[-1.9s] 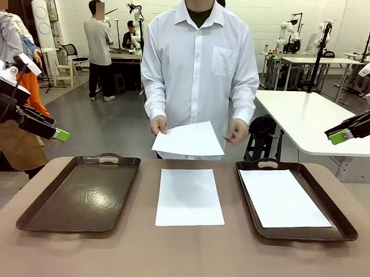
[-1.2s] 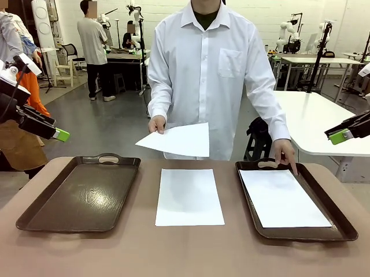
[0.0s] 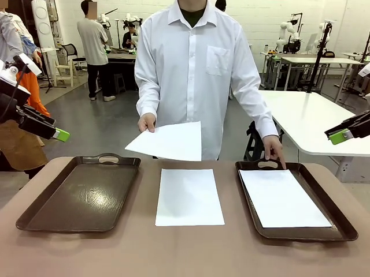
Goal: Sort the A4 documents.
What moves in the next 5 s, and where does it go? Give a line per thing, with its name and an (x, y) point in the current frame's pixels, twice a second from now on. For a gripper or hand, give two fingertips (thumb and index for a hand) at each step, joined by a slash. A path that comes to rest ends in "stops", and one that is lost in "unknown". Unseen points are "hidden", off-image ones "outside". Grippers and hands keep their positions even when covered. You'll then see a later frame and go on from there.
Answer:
right gripper: (331, 140)/(326, 135) (331, 140)/(326, 135) (330, 139)/(323, 135) (320, 132)/(309, 135) (289, 131)/(279, 143) (249, 127)/(245, 144) (227, 129)/(227, 148) (216, 132)/(218, 153) (208, 128)/(209, 150) (204, 127)/(204, 151) (202, 127)/(202, 151)
hand on the right: (267, 159)/(285, 169) (265, 158)/(283, 167) (265, 157)/(282, 167) (265, 156)/(282, 166) (265, 156)/(282, 166) (264, 156)/(281, 166) (263, 156)/(280, 165) stops

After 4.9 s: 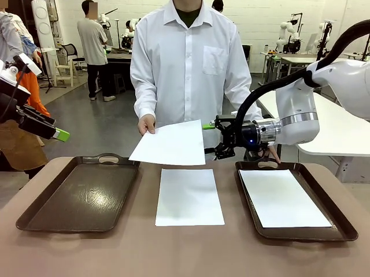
right gripper: (202, 127)/(202, 151) (203, 127)/(203, 151) (202, 128)/(202, 152) (193, 128)/(194, 152) (186, 129)/(187, 153) (183, 133)/(184, 149) (182, 139)/(183, 144) stops
hand on the left: (153, 133)/(148, 136) (153, 133)/(148, 136) (153, 133)/(148, 136) (153, 133)/(148, 136) (153, 132)/(148, 136) (153, 132)/(147, 136) (153, 132)/(147, 136) (153, 132)/(147, 136) (152, 133)/(147, 138) (149, 137)/(147, 143) (149, 140)/(152, 144)

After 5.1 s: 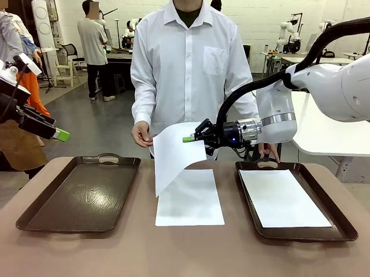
white A4 sheet: (176, 149) (177, 148) (176, 148) (176, 148) (188, 138) (215, 131) (238, 135) (250, 142) (260, 147) (272, 159) (279, 173)
right gripper: (183, 140)/(183, 142) (183, 140)/(183, 142) (183, 140)/(183, 142) (183, 140)/(183, 142) (195, 130)/(195, 132) (221, 123)/(221, 125) (242, 126)/(242, 128) (254, 131)/(255, 134) (264, 137)/(265, 140) (275, 147)/(275, 150) (282, 161)/(284, 163)
hand on the left: (149, 140)/(153, 144) (148, 152)/(147, 155) (149, 156)/(145, 160) stops
hand on the right: (261, 154)/(279, 163) (260, 154)/(278, 163) (260, 153)/(279, 162) (260, 152)/(278, 161) (260, 152)/(278, 161) (260, 151)/(279, 161) (261, 151)/(279, 161) (261, 151)/(279, 160) (261, 151)/(279, 160) (261, 149)/(279, 158) (261, 147)/(278, 155)

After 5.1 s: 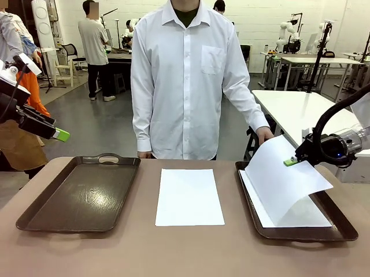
white A4 sheet: (280, 176) (277, 184) (281, 187) (284, 191) stops
right gripper: (284, 163)/(285, 166) (282, 173)/(283, 175) (286, 178)/(288, 180) (291, 183)/(292, 185) (290, 183)/(291, 185) (290, 181)/(293, 186) (292, 174)/(299, 184) (296, 166)/(308, 178) (298, 163)/(312, 175) stops
hand on the right: (261, 147)/(278, 155) (261, 148)/(279, 155) (262, 148)/(279, 155) (262, 149)/(279, 155) (262, 149)/(280, 155) (249, 150)/(262, 155) (225, 152)/(229, 155) (218, 155)/(222, 158) stops

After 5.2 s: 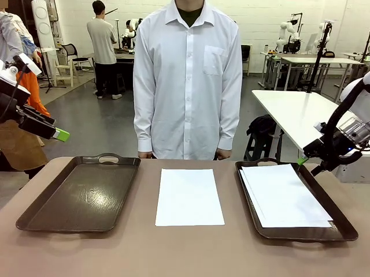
right gripper: (298, 163)/(312, 175) (298, 163)/(312, 175) (297, 162)/(311, 173) (290, 152)/(299, 158) (291, 139)/(290, 137) (330, 134)/(318, 127) (320, 132)/(311, 129) (312, 130)/(305, 130) stops
hand on the left: (150, 158)/(146, 161) (149, 158)/(146, 161) (149, 158)/(146, 161) (149, 158)/(146, 161) (150, 158)/(146, 161) (150, 158)/(146, 161) (150, 158)/(147, 161) (150, 158)/(147, 162) (152, 158)/(148, 161) (158, 159)/(152, 162) (170, 166)/(160, 173)

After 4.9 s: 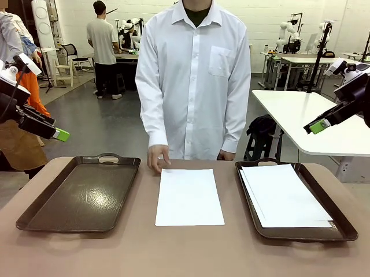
white A4 sheet: (188, 197) (189, 197) (190, 184) (193, 166) (204, 139) (205, 136) (202, 134) (201, 132) (199, 130) (196, 129) (196, 127)
hand on the left: (169, 164)/(160, 173) (174, 174)/(161, 177) (170, 161)/(162, 164) (169, 147)/(166, 151) (178, 133)/(174, 137) (177, 132)/(170, 137) (149, 141)/(135, 145) (134, 144)/(118, 150) (121, 144)/(105, 153) (123, 139)/(105, 151) (121, 140)/(105, 153)
hand on the right: (219, 159)/(223, 162) (215, 159)/(220, 162) (212, 151)/(216, 164) (210, 144)/(214, 160) (214, 136)/(221, 138) (217, 133)/(224, 137) (217, 131)/(223, 135) (217, 130)/(223, 135) (217, 130)/(223, 134) (211, 128)/(218, 131) (209, 127)/(217, 130)

